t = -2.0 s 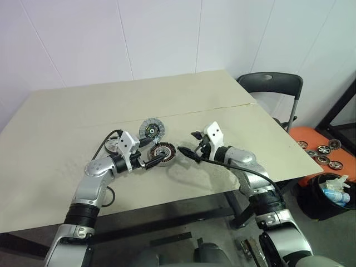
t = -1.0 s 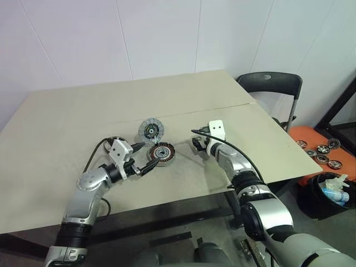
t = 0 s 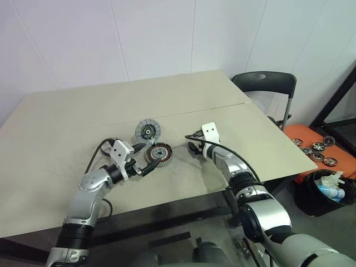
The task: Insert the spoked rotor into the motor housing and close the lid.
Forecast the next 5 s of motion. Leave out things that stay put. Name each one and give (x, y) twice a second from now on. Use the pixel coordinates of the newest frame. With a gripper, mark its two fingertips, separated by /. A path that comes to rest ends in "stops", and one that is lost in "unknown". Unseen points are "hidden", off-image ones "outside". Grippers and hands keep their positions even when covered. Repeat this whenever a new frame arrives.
left gripper: (147, 144)/(161, 160) (148, 144)/(163, 160) (148, 144)/(163, 160) (149, 144)/(163, 160) (147, 144)/(162, 159) (123, 144)/(140, 157) (123, 144)/(140, 157) (125, 149)/(141, 161) (126, 150)/(143, 162) stops
right gripper: (188, 142)/(196, 133) (189, 142)/(194, 135) (189, 141)/(192, 136) (187, 140)/(190, 135) (185, 144)/(188, 137) (158, 127)/(161, 122) (157, 146)/(159, 143) (157, 152)/(159, 148) stops

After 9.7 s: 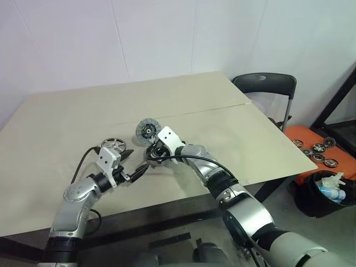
spoked rotor: (113, 147) (118, 146) (122, 145) (124, 145) (123, 145) (120, 145) stops
round motor housing: (158, 154) (162, 154) (165, 154) (167, 154) (167, 154) (163, 154) stops
round grey motor lid: (149, 131) (153, 131) (157, 131) (159, 130) (159, 130) (155, 130) stops
left gripper: (134, 150)/(150, 164) (135, 150)/(151, 163) (136, 150)/(152, 163) (136, 149)/(152, 163) (136, 150)/(153, 163) (137, 149)/(153, 162) (138, 150)/(154, 163) (125, 152)/(141, 159) (109, 155)/(124, 154) (111, 151)/(119, 145) (120, 146)/(124, 142)
right gripper: (149, 154)/(152, 149) (154, 154)/(156, 149) (159, 154)/(162, 149) (165, 155)/(167, 150) (166, 152)/(168, 149) (162, 153)/(164, 149) (154, 154)/(156, 149) (158, 151)/(159, 146) (164, 148)/(164, 141) stops

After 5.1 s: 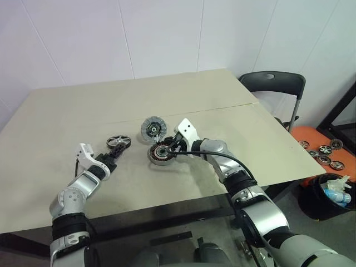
spoked rotor: (118, 143) (119, 143) (118, 144) (116, 143) (114, 143) (119, 141) (134, 143) (150, 145) (162, 146) (162, 148) (162, 150)
left gripper: (121, 145)/(125, 142) (123, 139)/(127, 133) (118, 142)/(121, 138) (117, 144)/(119, 140) (115, 147)/(117, 143) (120, 147)/(121, 144) (135, 149)/(136, 145) (149, 150)/(151, 147) (161, 151)/(164, 148) (162, 149)/(164, 145) (162, 147)/(164, 144)
right gripper: (166, 146)/(165, 140) (164, 146)/(164, 141) (164, 146)/(164, 141) (169, 144)/(169, 140) (174, 142)/(174, 139) (177, 141)/(179, 139) (176, 142)/(178, 140) (175, 144)/(177, 141) stops

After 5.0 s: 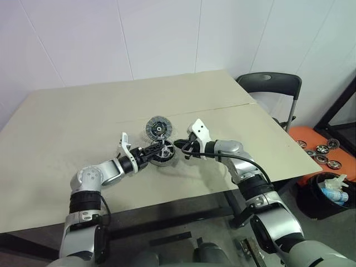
round grey motor lid: (159, 129) (162, 129) (165, 129) (165, 129) (165, 129) (164, 130) (163, 130) (165, 130) (166, 130) (176, 131) (184, 132)
left gripper: (162, 147)/(164, 144) (155, 138)/(159, 137) (144, 126)/(153, 127) (131, 124)/(145, 127) (127, 130)/(141, 134) (130, 131)/(143, 136) (125, 142)/(138, 151) (124, 148)/(137, 157) stops
right gripper: (174, 144)/(175, 141) (170, 144)/(171, 142) (164, 144)/(165, 141) (158, 147)/(160, 143) (157, 151)/(159, 147) (158, 155)/(160, 150) (168, 158)/(170, 150) (170, 159)/(172, 145) (170, 166)/(173, 146) (171, 164)/(174, 148) (172, 159)/(175, 147)

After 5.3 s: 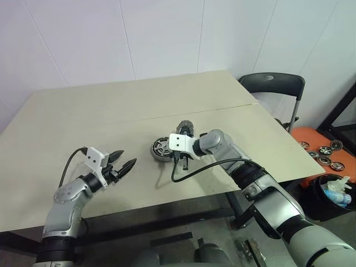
spoked rotor: (164, 147) (164, 147) (165, 147) (168, 147) (164, 150) (164, 150) (164, 150) (166, 148) (168, 151) (170, 158) (171, 159)
round motor housing: (164, 150) (164, 150) (165, 149) (168, 148) (164, 152) (164, 152) (164, 152) (166, 149) (168, 152) (170, 159) (171, 160)
round grey motor lid: (185, 132) (185, 133) (188, 135) (194, 140) (183, 132) (181, 131) (179, 130) (186, 132) (188, 136) (188, 141) (191, 144)
left gripper: (124, 150)/(137, 159) (127, 152)/(140, 161) (127, 153)/(140, 160) (128, 153)/(141, 161) (131, 154)/(144, 162) (131, 154)/(144, 162) (132, 153)/(144, 162) (131, 153)/(143, 161) (131, 153)/(143, 162) stops
right gripper: (171, 159)/(175, 147) (170, 161)/(174, 148) (167, 162)/(173, 148) (170, 159)/(174, 148) (172, 161)/(176, 149) (171, 162)/(175, 149) (169, 163)/(173, 150) (169, 160)/(173, 148) (172, 163)/(175, 151) (170, 171)/(174, 157) (164, 174)/(169, 159)

